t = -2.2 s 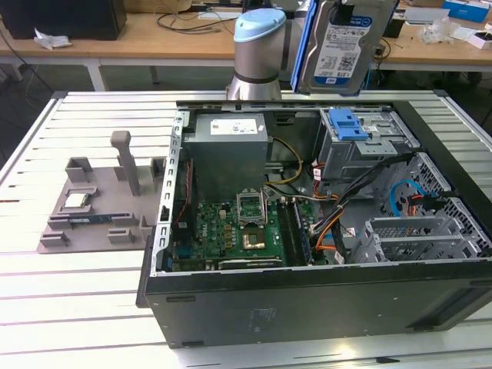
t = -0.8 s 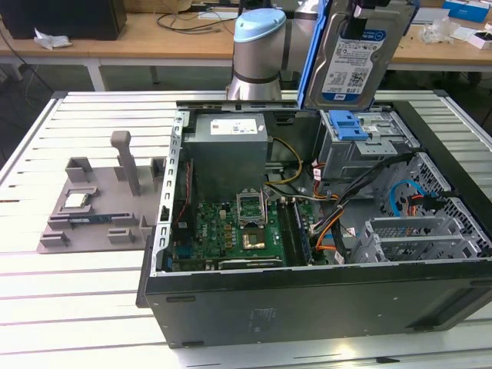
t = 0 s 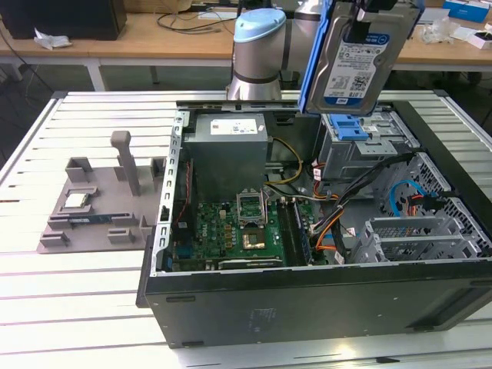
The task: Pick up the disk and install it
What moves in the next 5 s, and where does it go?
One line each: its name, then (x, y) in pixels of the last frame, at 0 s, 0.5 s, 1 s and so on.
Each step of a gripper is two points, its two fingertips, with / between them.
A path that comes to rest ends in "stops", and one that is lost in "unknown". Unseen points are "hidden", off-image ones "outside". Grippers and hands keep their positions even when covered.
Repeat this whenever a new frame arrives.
hard disk in blue caddy: (361, 52) (363, 54) (365, 57) (367, 62) (371, 65) (373, 69) (375, 72) (377, 75) (380, 79) (382, 82) (384, 86)
gripper: (348, 35)/(355, 45) (349, 37)/(357, 47) (351, 39)/(359, 50) (354, 43)/(362, 53) (357, 46)/(365, 58) (359, 49)/(367, 61) (361, 52)/(369, 64) (363, 55)/(372, 67) (366, 58)/(375, 71) (368, 60)/(377, 73) (370, 64)/(380, 77)

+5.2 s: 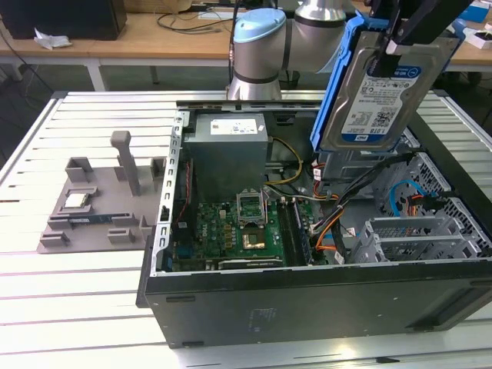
hard disk in blue caddy: (385, 87) (387, 89) (390, 92) (391, 95) (394, 100) (397, 105) (401, 111) (404, 116) (408, 122) (411, 127) (415, 133)
gripper: (371, 65)/(380, 78) (373, 67)/(382, 81) (375, 70)/(384, 84) (376, 72)/(386, 86) (379, 77)/(389, 92) (384, 84)/(395, 100) (387, 89)/(398, 105) (389, 93)/(401, 110) (392, 97)/(404, 114) (396, 103)/(408, 121) (400, 109)/(413, 128)

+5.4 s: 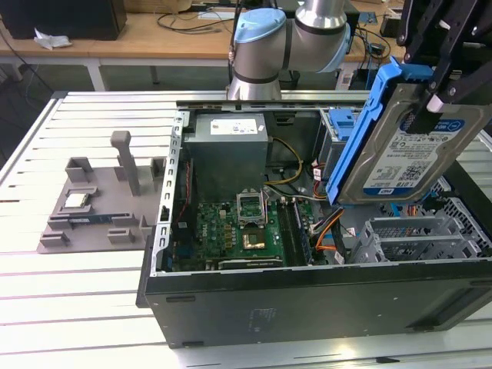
hard disk in blue caddy: (417, 138) (422, 142) (427, 147) (432, 153) (438, 160) (444, 166) (450, 173) (450, 173) (450, 174) (449, 175) (447, 179)
gripper: (402, 114)/(415, 133) (406, 121)/(419, 142) (407, 121)/(420, 141) (418, 129)/(431, 150) (432, 137)/(445, 157) (448, 144)/(462, 163) (452, 151)/(466, 171) (452, 152)/(466, 171) (452, 152)/(466, 171) (452, 152)/(465, 171) (450, 157)/(463, 176)

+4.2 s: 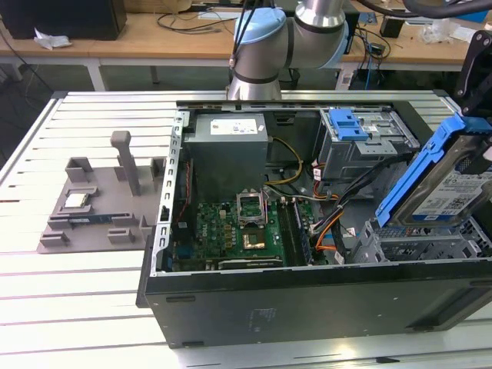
hard disk in blue caddy: (450, 174) (449, 176) (446, 181) (442, 188) (437, 197) (412, 232) (402, 246) stops
gripper: (452, 152)/(466, 171) (451, 153)/(465, 172) (449, 158)/(462, 177) (445, 164)/(458, 183) (436, 176)/(448, 195) (436, 176)/(448, 196) (435, 174)/(450, 198) (441, 185)/(442, 187) (441, 186)/(441, 186) (441, 187)/(441, 187) (442, 192)/(443, 193)

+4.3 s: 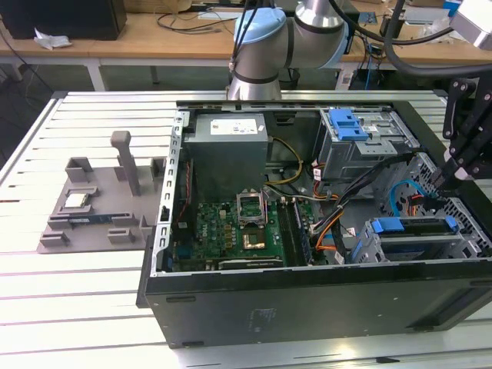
gripper: (441, 186)/(441, 186) (442, 188)/(443, 189) (442, 196)/(442, 196) (442, 204)/(442, 204) (438, 212)/(439, 213) (434, 218)/(434, 218) (430, 223)/(430, 224) (426, 229)/(426, 229) (425, 231)/(425, 231) (432, 222)/(432, 222) (447, 203)/(448, 203)

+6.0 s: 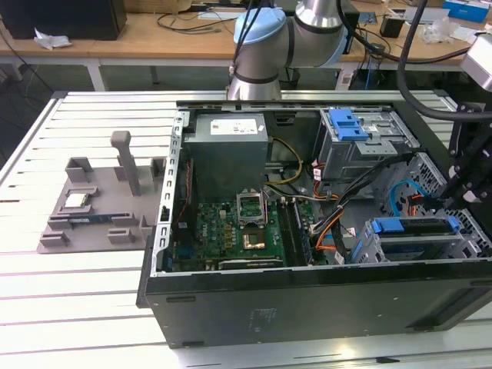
gripper: (446, 200)/(449, 205) (446, 198)/(454, 212) (445, 199)/(452, 212) (439, 192)/(447, 204) (434, 192)/(441, 205) (435, 195)/(442, 207) (436, 197)/(441, 205) (438, 199)/(440, 203) (435, 196)/(442, 207) (432, 199)/(439, 211) (434, 201)/(438, 208)

